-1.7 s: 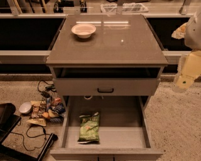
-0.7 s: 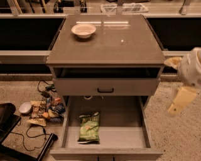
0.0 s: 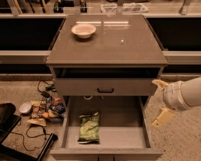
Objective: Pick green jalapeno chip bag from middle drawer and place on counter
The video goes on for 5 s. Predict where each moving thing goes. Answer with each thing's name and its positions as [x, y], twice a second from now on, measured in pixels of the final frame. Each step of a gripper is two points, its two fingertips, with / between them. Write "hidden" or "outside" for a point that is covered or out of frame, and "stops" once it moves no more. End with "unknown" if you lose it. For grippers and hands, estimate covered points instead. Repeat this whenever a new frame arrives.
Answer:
green jalapeno chip bag: [89, 128] [89, 128] [89, 128] [89, 128] [89, 128] [89, 128] [89, 128] [88, 130] [84, 132] [82, 133] [81, 134]
robot gripper: [153, 126]/[153, 81] [145, 127]/[147, 84] [131, 130]/[133, 91] [118, 132]/[123, 98] [109, 134]/[115, 102] [103, 135]/[110, 106] [96, 137]/[104, 109] [89, 140]/[97, 115] [84, 139]/[91, 120] [82, 139]/[87, 124] [82, 139]/[85, 129]

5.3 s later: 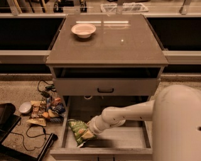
green jalapeno chip bag: [81, 132] [85, 129] [92, 117] [96, 103] [98, 96] [104, 76] [111, 49] [116, 35] [121, 20] [121, 24] [122, 27]
robot gripper: [82, 137]/[84, 129] [87, 135]/[88, 125] [95, 124]/[95, 114] [98, 109]/[99, 100] [98, 102]/[100, 92] [104, 83]/[106, 74] [110, 55]/[113, 47] [114, 40]/[116, 34] [117, 25]/[120, 20] [118, 28]/[121, 23] [119, 31]/[122, 26]

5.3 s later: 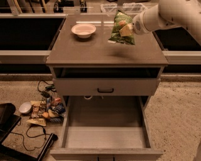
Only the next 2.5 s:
green jalapeno chip bag: [123, 29] [124, 34] [124, 39] [125, 42] stops
robot gripper: [120, 33]/[122, 28] [116, 34]/[124, 27] [112, 36]/[125, 26] [115, 34]/[131, 21] [130, 25]/[147, 8] [151, 19]/[166, 0]

